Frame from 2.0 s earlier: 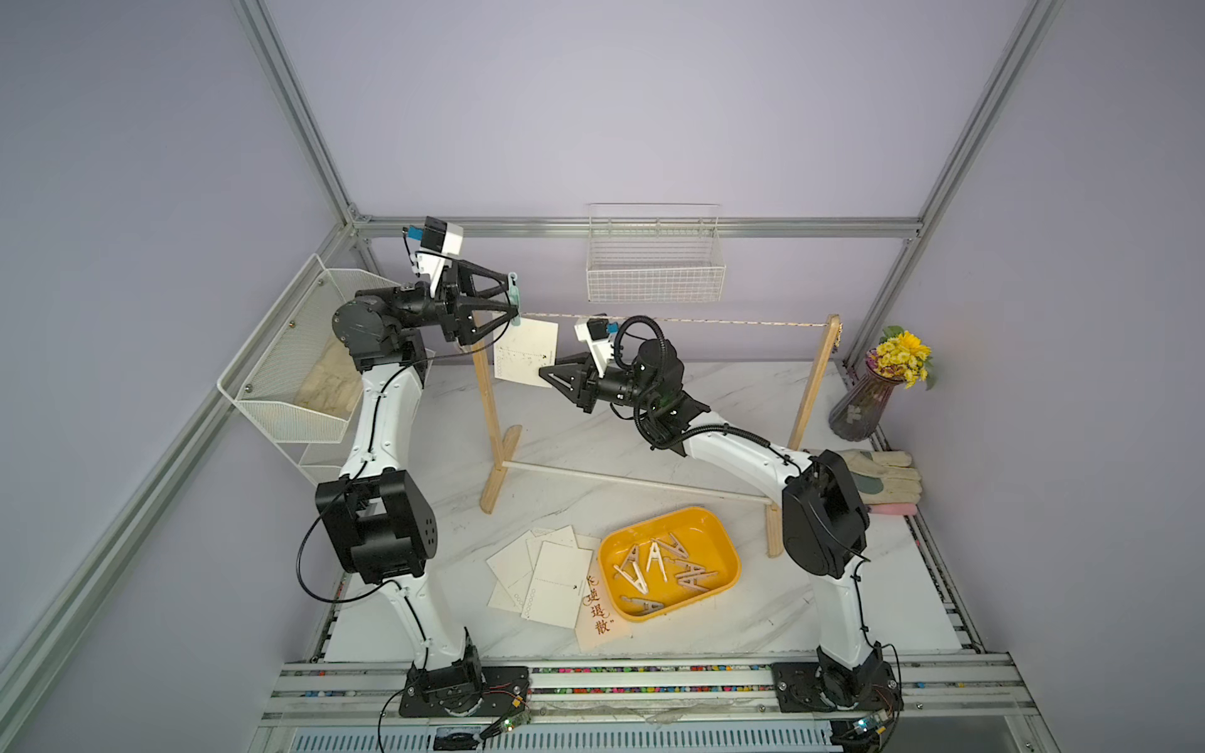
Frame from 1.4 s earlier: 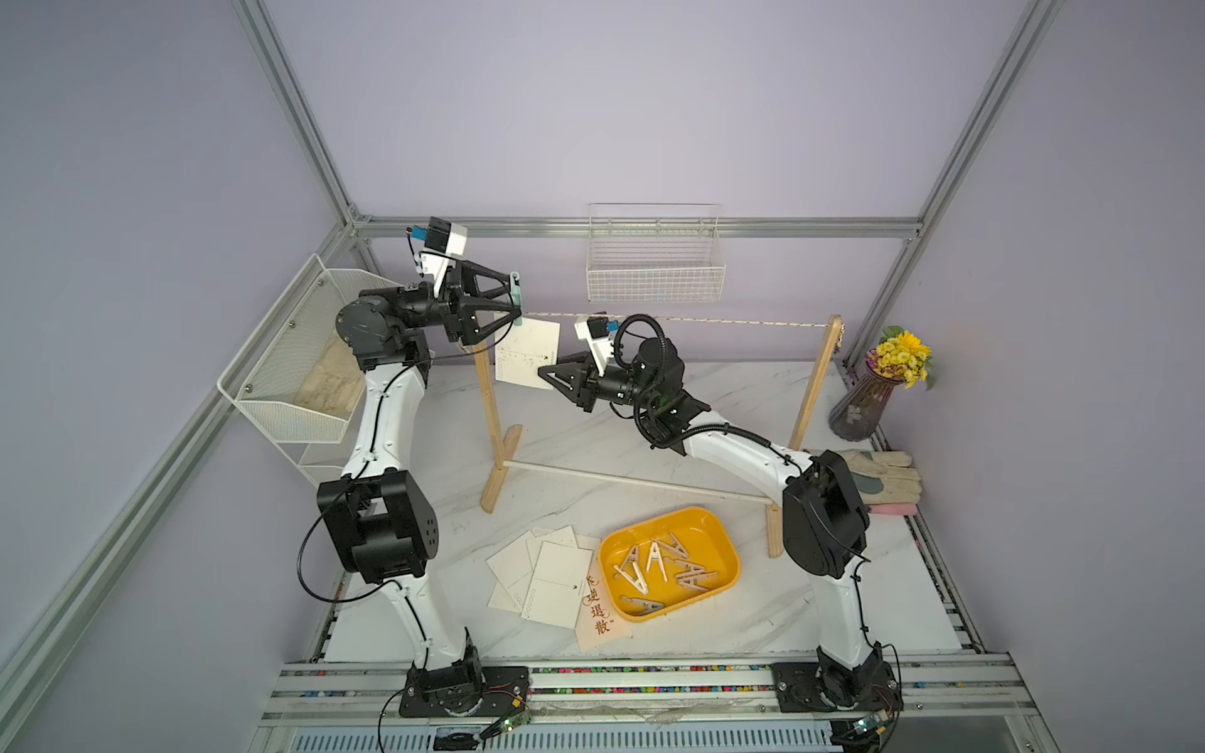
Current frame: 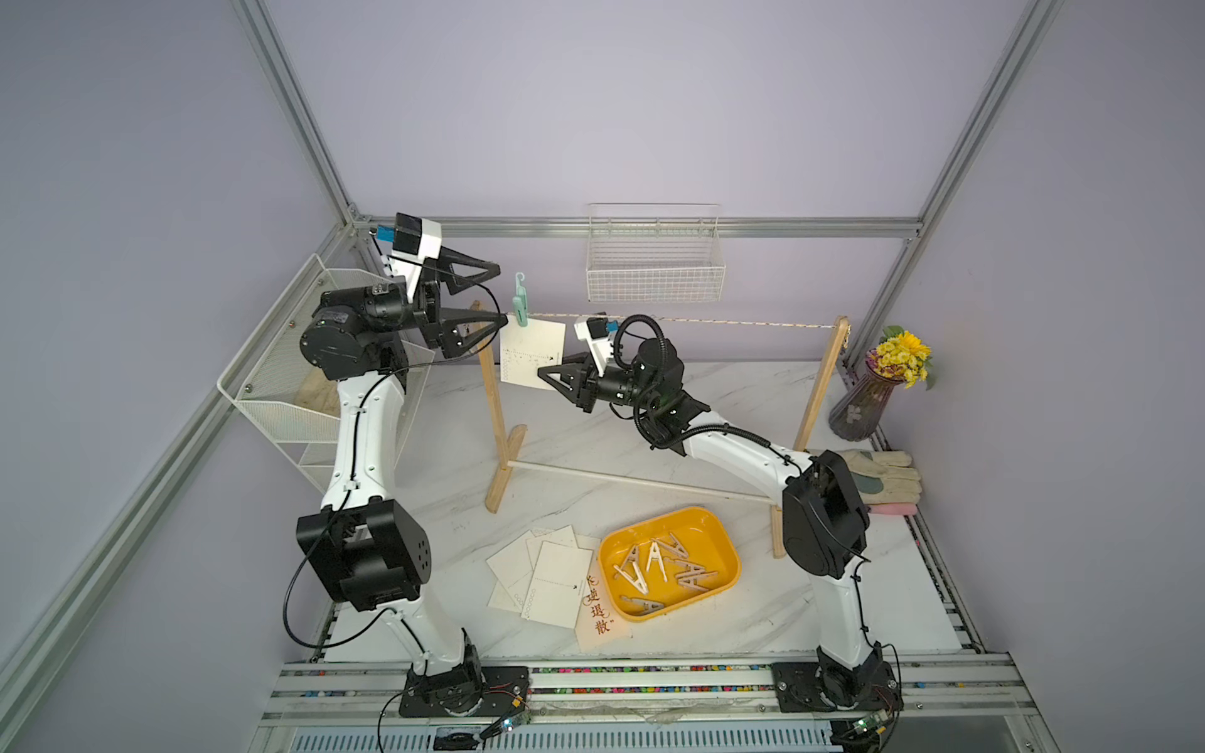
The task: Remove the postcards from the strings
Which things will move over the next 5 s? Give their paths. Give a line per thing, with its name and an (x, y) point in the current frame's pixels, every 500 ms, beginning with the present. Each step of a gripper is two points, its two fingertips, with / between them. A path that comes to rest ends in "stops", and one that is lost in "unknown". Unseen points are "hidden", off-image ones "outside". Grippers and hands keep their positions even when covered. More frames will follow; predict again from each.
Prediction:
teal clothespin: (522, 299) (522, 299) (522, 301) (523, 303) (522, 303) (522, 303) (527, 306) (544, 312) (560, 320) stops
robot's left gripper: (499, 272)/(505, 319) (476, 271)/(499, 328) (485, 351)/(521, 394) (550, 412)/(593, 434) (528, 420)/(577, 426) (519, 393)/(571, 393) (517, 375)/(569, 371) (518, 370)/(569, 363) (520, 363)/(571, 355) stops
robot's right gripper: (537, 373)/(541, 367) (549, 393)/(558, 379) (585, 322)/(595, 295) (542, 316)/(553, 295) (539, 324)/(549, 299) (535, 327)/(546, 298) (527, 335)/(539, 303) (511, 343)/(524, 312) stops

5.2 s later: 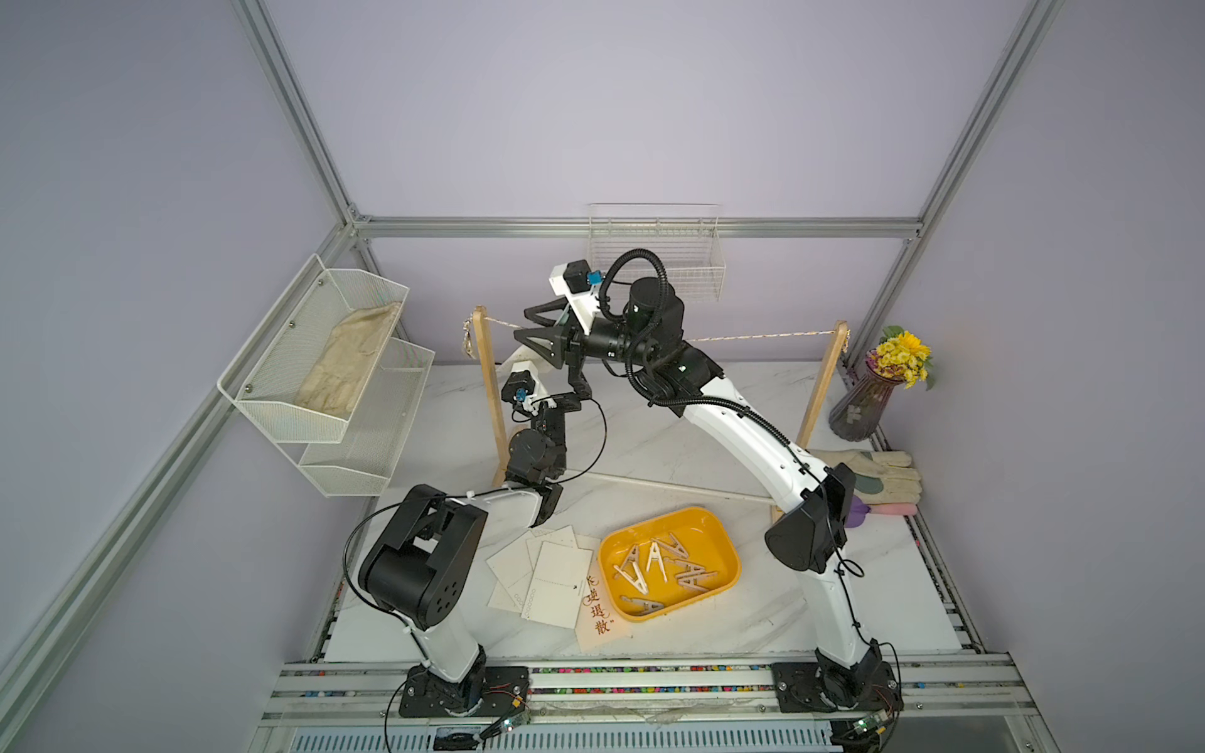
cream postcard: (539, 371) (537, 367) (538, 360) (539, 360) (539, 361) (539, 360) (542, 359) (551, 358) (558, 360) (564, 386) (548, 407)
teal clothespin: (561, 324) (563, 318) (560, 315) (559, 313) (559, 314) (560, 313) (563, 311) (576, 304) (612, 308) (677, 372) (677, 454)
robot's left gripper: (523, 359)/(573, 351) (524, 358)/(574, 351) (525, 358)/(575, 351) (525, 358)/(575, 351) (524, 357)/(574, 351) (526, 354)/(575, 348) (526, 354)/(576, 348) (532, 355)/(581, 351) (544, 352)/(594, 354) (557, 362)/(609, 385) (535, 366)/(592, 398)
robot's right gripper: (515, 335)/(525, 314) (519, 336)/(534, 306) (553, 334)/(568, 306) (546, 327)/(560, 298) (546, 326)/(553, 310) (547, 323)/(552, 312) (552, 319)/(557, 310) (562, 308)/(568, 298) (598, 303)/(605, 292) (684, 379)/(691, 372) (679, 458)/(684, 452)

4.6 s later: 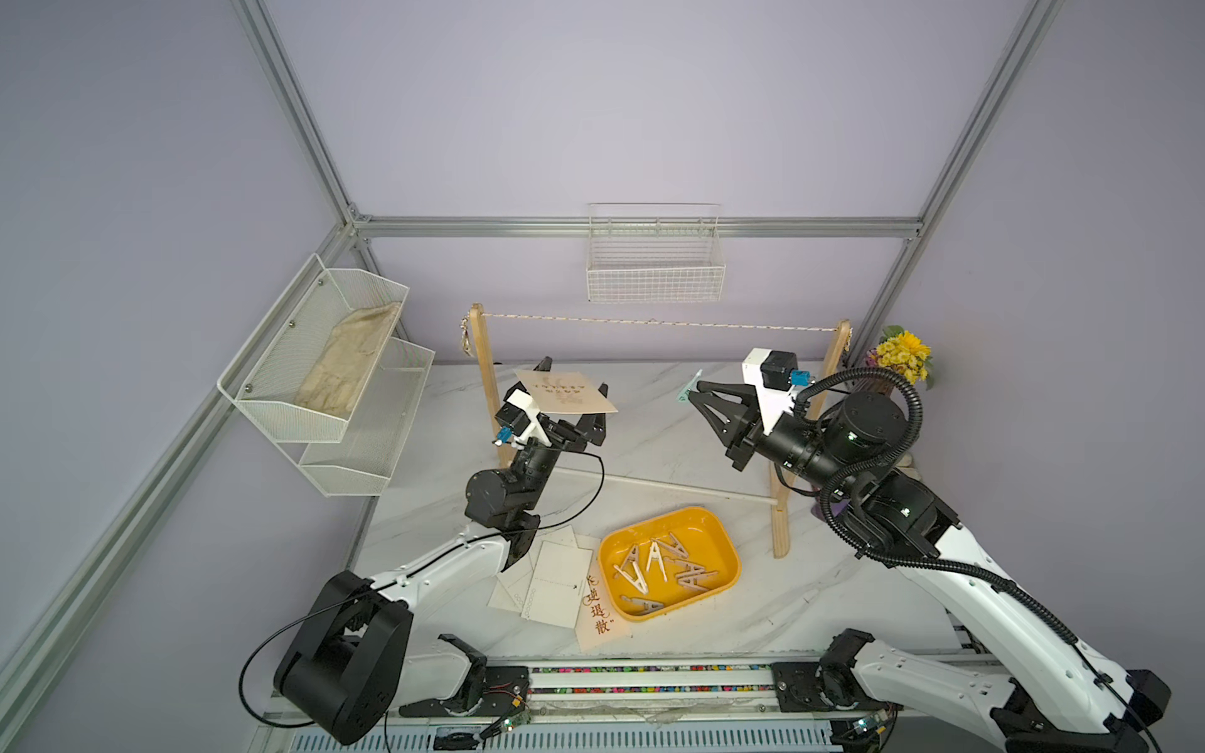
cream postcard: (565, 392) (544, 410) (547, 421) (549, 427) (553, 427) (556, 427) (557, 424) (559, 413) (572, 404) (565, 463) (543, 537)
teal clothespin: (689, 386) (674, 471) (670, 534) (668, 559) stops
robot's left gripper: (551, 360)/(604, 386) (533, 371)/(590, 404) (534, 386)/(589, 421) (538, 389)/(592, 426) (541, 397)/(594, 431) (543, 400)/(595, 432) (543, 401)/(596, 434) (535, 405)/(589, 438) (456, 440)/(525, 473) (412, 444)/(490, 456) (417, 439)/(497, 454)
robot's right gripper: (690, 395)/(697, 387) (676, 480)/(681, 474) (677, 527)/(694, 515) (675, 479)/(686, 459) (639, 480)/(646, 434) (577, 491)/(582, 450) (566, 458)/(572, 435) (569, 433)/(569, 430) (592, 393)/(593, 391) (583, 456)/(584, 455) (553, 515)/(553, 515)

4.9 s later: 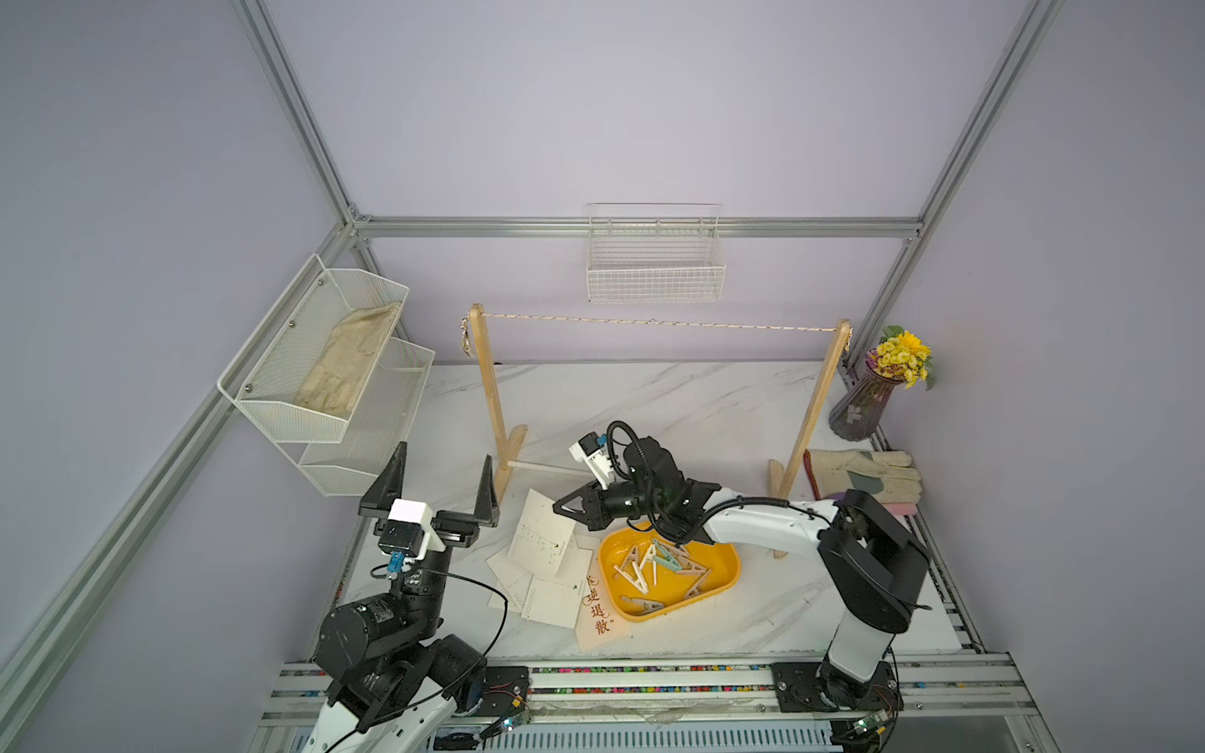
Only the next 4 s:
cream postcard: (542, 535) (544, 550) (546, 561) stops
wooden rack with string: (651, 422) (651, 422) (651, 422) (651, 422) (651, 421) (651, 417) (647, 407) stops
robot's left gripper: (413, 440)/(493, 454) (455, 430)/(525, 452) (458, 433)/(522, 437) (456, 447)/(513, 443) (439, 471)/(491, 461) (454, 470)/(503, 464) (459, 465)/(506, 462) stops
robot's right gripper: (555, 508)/(555, 507) (545, 517)/(561, 507) (656, 467)/(685, 455) (747, 483)/(787, 484) (787, 474)/(831, 483) (764, 470)/(801, 472) (753, 465)/(788, 464) (755, 453)/(796, 454) (755, 453)/(796, 455)

